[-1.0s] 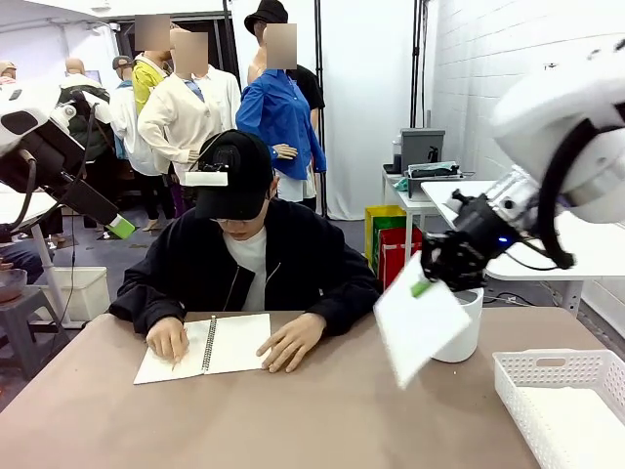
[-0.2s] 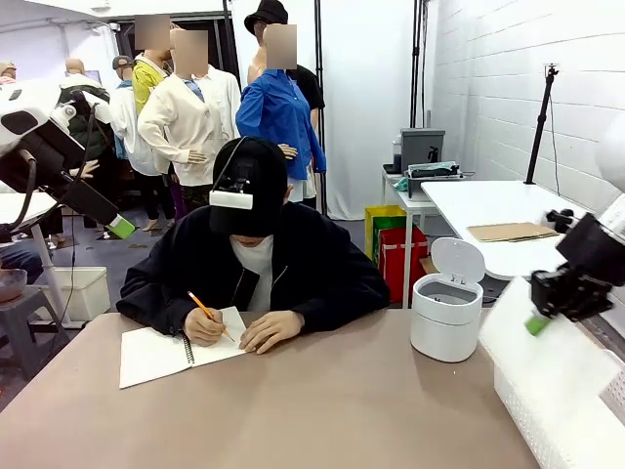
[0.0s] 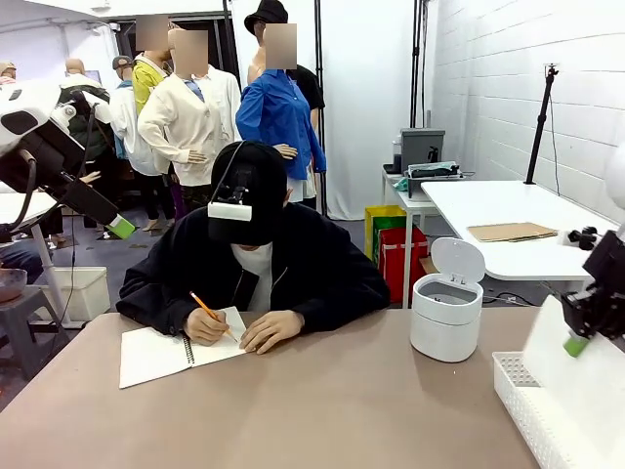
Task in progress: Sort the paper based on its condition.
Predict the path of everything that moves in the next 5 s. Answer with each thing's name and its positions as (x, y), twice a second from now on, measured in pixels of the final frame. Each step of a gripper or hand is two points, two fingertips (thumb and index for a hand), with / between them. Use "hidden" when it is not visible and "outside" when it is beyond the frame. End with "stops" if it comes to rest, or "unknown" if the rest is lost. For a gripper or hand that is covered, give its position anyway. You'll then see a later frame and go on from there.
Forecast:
white paper sheet: (588, 372) (589, 387) (571, 396) (558, 398) (556, 399) (569, 405) (586, 414) (587, 423) stops
orange pencil: (214, 318) (212, 318) (211, 318) (209, 318) (209, 317) (207, 317) (203, 317) (200, 318) (199, 316) (196, 315) (186, 326)
hand on the left: (224, 321)/(228, 328) (223, 321)/(227, 329) (221, 322)/(226, 330) (219, 323)/(223, 331) (219, 323)/(223, 330) (216, 323)/(220, 331) (212, 324)/(213, 333) (208, 325)/(207, 335) (208, 324)/(207, 334) (205, 323)/(203, 333) (188, 330)/(181, 344)
robot's right gripper: (571, 353)/(571, 353) (584, 380)/(584, 380) (550, 367)/(550, 367) (529, 371)/(529, 370) (529, 369)/(529, 369) (566, 388)/(550, 384) (623, 393)/(576, 384) outside/(587, 363) (623, 338)/(568, 333) (623, 340)/(569, 334) (587, 328)/(540, 326)

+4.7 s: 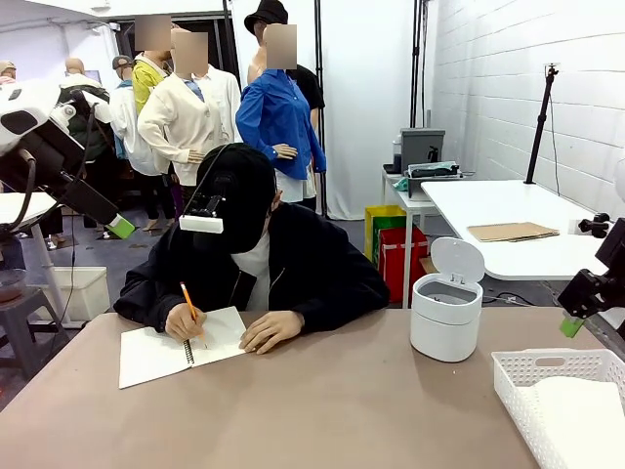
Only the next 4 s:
orange pencil: (193, 315) (182, 334) (170, 354) (170, 354) (170, 354) (183, 325) (198, 308) (210, 312) (210, 313)
hand on the left: (203, 323)/(200, 334) (178, 335)/(168, 351) (153, 346)/(137, 367) (138, 345)/(119, 360) (160, 338)/(136, 352) (186, 312)/(176, 320) (207, 305)/(205, 312) (219, 316)/(221, 324) (220, 318)/(223, 326)
hand on the right: (243, 336)/(239, 347) (243, 329)/(238, 339) (243, 321)/(236, 330) stops
robot's right gripper: outside/(569, 334) (552, 302)/(514, 308) (485, 226)/(459, 241) (416, 172)/(391, 185) (387, 167)/(366, 178) (383, 169)/(363, 182) stops

